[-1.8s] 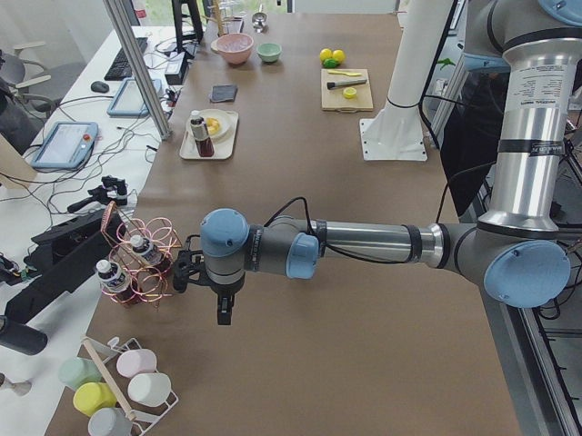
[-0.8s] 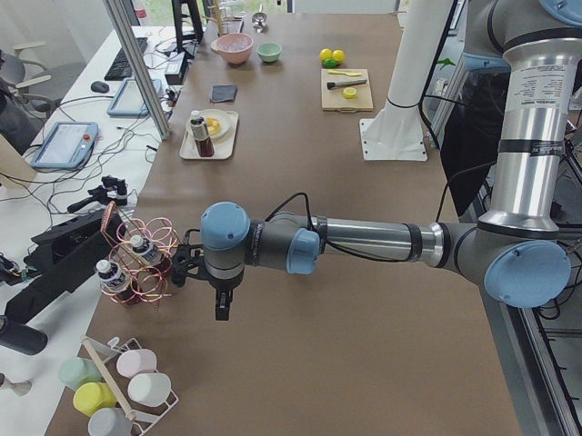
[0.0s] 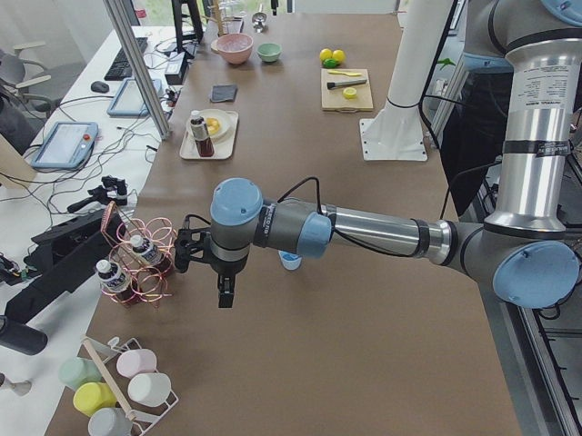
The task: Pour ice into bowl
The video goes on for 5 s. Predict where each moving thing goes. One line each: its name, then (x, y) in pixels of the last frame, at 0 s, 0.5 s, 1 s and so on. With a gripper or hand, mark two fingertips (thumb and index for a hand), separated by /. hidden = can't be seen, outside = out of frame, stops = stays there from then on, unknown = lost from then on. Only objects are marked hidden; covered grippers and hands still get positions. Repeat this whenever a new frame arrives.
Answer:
hand on the right: outside outside outside outside outside outside outside (490, 134)/(487, 146) (490, 137)/(490, 148) (490, 141)/(493, 150) (495, 143)/(498, 151)
robot's left gripper: (223, 302)/(225, 268) (223, 284)/(218, 251) (220, 265)/(208, 236) (230, 244)/(215, 221) (243, 236)/(223, 217) (259, 237)/(236, 222) (279, 231)/(254, 222) (294, 220)/(268, 216) (304, 236)/(278, 234) (310, 243)/(284, 243) (309, 253)/(284, 253)
robot's right gripper: (277, 17)/(278, 9) (273, 28)/(274, 20) (268, 41)/(268, 33) (262, 53)/(262, 44) (264, 55)/(263, 46) (269, 54)/(269, 45) (271, 60)/(272, 53) (272, 63)/(272, 57) (272, 60)/(272, 59) (270, 57)/(270, 57) (265, 55)/(265, 55)

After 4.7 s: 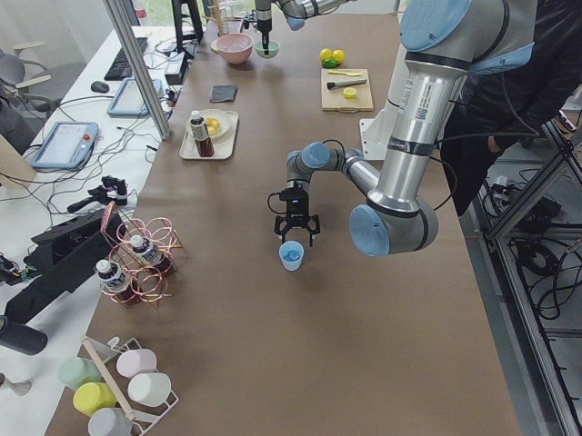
light blue cup: (291, 255) (289, 256) (288, 257) (285, 256) (281, 251) (276, 245) (267, 228) (261, 213) (258, 200) (256, 186) (255, 173)
green bowl: (267, 49) (263, 56) (259, 64) (256, 73) (259, 87) (262, 99) (265, 108) (266, 113) stops
hand on the right: (490, 143)/(494, 151) (499, 144)/(502, 151) (507, 145)/(511, 151) (511, 147)/(515, 153) (507, 152)/(511, 159) (503, 158)/(507, 166) (502, 171)/(506, 179) (501, 178)/(505, 186) (502, 181)/(507, 188) stops
robot's left gripper: (310, 248)/(285, 248) (306, 257)/(282, 257) (298, 262)/(274, 263) (298, 264)/(276, 265) (296, 264)/(276, 265) (285, 251)/(266, 250) (276, 237)/(257, 235) (272, 222)/(253, 219) (269, 210)/(251, 206) (266, 198)/(248, 193) (264, 186)/(246, 180)
robot's right gripper: (267, 56)/(267, 55) (262, 58)/(262, 57) (256, 68)/(256, 68) (253, 84)/(253, 83) (254, 99)/(254, 98) (259, 111)/(259, 110) (263, 120)/(263, 120) (264, 125)/(264, 124) (262, 125)/(263, 122) (250, 112)/(253, 103) (232, 76)/(234, 68)

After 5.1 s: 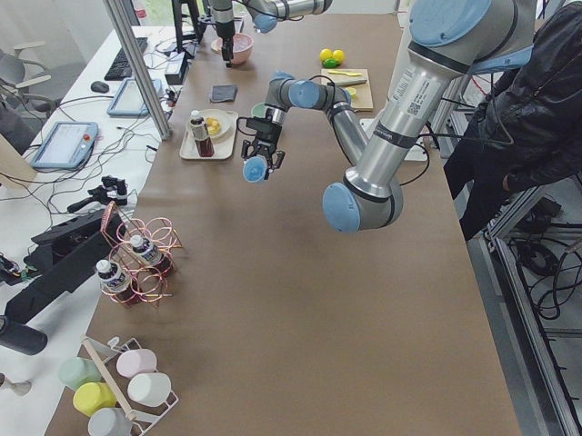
light blue cup: (255, 170) (266, 150) (277, 131) (286, 121) (293, 111) (288, 105) (284, 99) (280, 94) (274, 93) (268, 92) (265, 92)
hand on the right: (504, 183)/(507, 191) (503, 183)/(507, 191) (502, 181)/(506, 189) (498, 168)/(502, 176) (494, 157)/(499, 165) (491, 156)/(496, 164) (489, 154)/(494, 163) stops
robot's left gripper: (265, 181)/(248, 175) (276, 162)/(260, 155) (285, 141)/(271, 134) (296, 129)/(282, 121) (301, 119)/(288, 111) (295, 109)/(283, 99) (290, 104)/(278, 95) (285, 101)/(273, 92) (276, 102)/(265, 92) (273, 97)/(261, 88) (269, 94)/(258, 86)
robot's right gripper: (230, 69)/(232, 61) (233, 50)/(235, 43) (243, 41)/(244, 34) (255, 34)/(255, 28) (267, 30)/(266, 23) (277, 28)/(276, 21) (281, 24)/(283, 17) (283, 22)/(285, 15) stops

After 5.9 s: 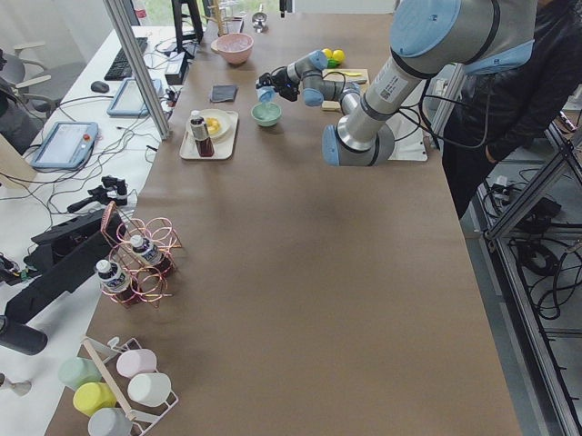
light blue cup: (265, 94) (265, 94) (264, 99) (262, 105) (259, 113) (252, 139) (254, 176) (262, 218) (270, 259) (275, 276) (277, 278)
robot's left gripper: (268, 93)/(258, 88) (269, 96)/(259, 92) (267, 91)/(257, 88) (268, 100)/(257, 92) (263, 116)/(249, 107) (260, 151)/(245, 143) (257, 191)/(240, 183) (266, 241)/(248, 235) (281, 280)/(262, 276) (287, 287)/(268, 284) (288, 286)/(267, 283)

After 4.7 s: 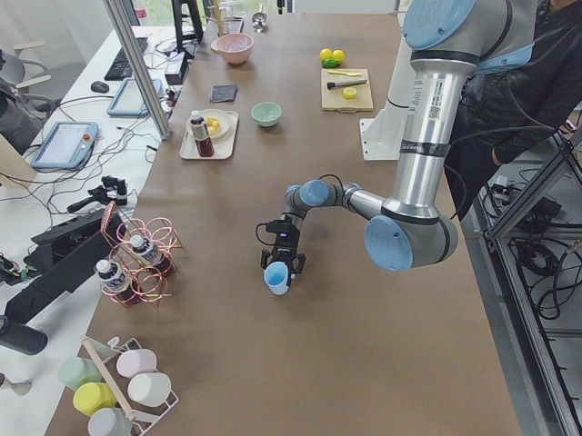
hand on the left: outside outside outside outside (434, 84)/(436, 94) (402, 46)/(396, 45) outside outside outside outside outside
robot's left gripper: (287, 287)/(268, 284) (290, 282)/(265, 279) (282, 248)/(258, 244) (253, 227)/(233, 221) (228, 241)/(218, 228) (212, 252)/(207, 230) (210, 257)/(212, 230) (217, 257)/(221, 227) (218, 261)/(223, 230) (224, 271)/(227, 240) (234, 305)/(234, 270)
robot's right gripper: (282, 16)/(284, 9) (282, 16)/(284, 9) (282, 16)/(284, 9) (282, 16)/(284, 9) (282, 16)/(285, 9) (283, 16)/(285, 9) (283, 16)/(285, 9) (281, 15)/(283, 8) (271, 16)/(274, 8) (259, 36)/(264, 27) (257, 62)/(261, 52)

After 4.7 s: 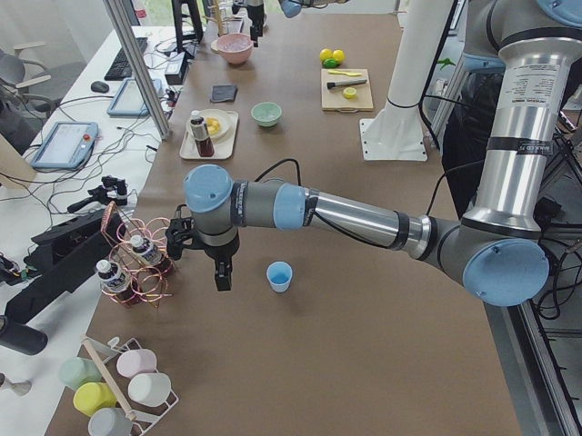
green bowl: (266, 114) (266, 114) (266, 114) (266, 114) (266, 114) (266, 114) (266, 114) (266, 114) (263, 116) (256, 108) (250, 99)
robot's left gripper: (227, 284)/(228, 252) (242, 317)/(239, 282) (250, 327)/(246, 291) (253, 327)/(249, 293) (250, 325)/(246, 292) (248, 325)/(245, 291) (250, 324)/(246, 290) (253, 323)/(249, 289) (254, 322)/(250, 289) (256, 320)/(252, 287) (258, 319)/(254, 286)
robot's right gripper: (257, 48)/(262, 38) (257, 72)/(260, 61) (258, 89)/(259, 78) (257, 100)/(258, 88) (258, 104)/(258, 93) (260, 108)/(260, 98) (262, 112)/(262, 102) (262, 110)/(262, 106) (262, 108)/(262, 108) (259, 103)/(259, 103) (249, 85)/(249, 85)

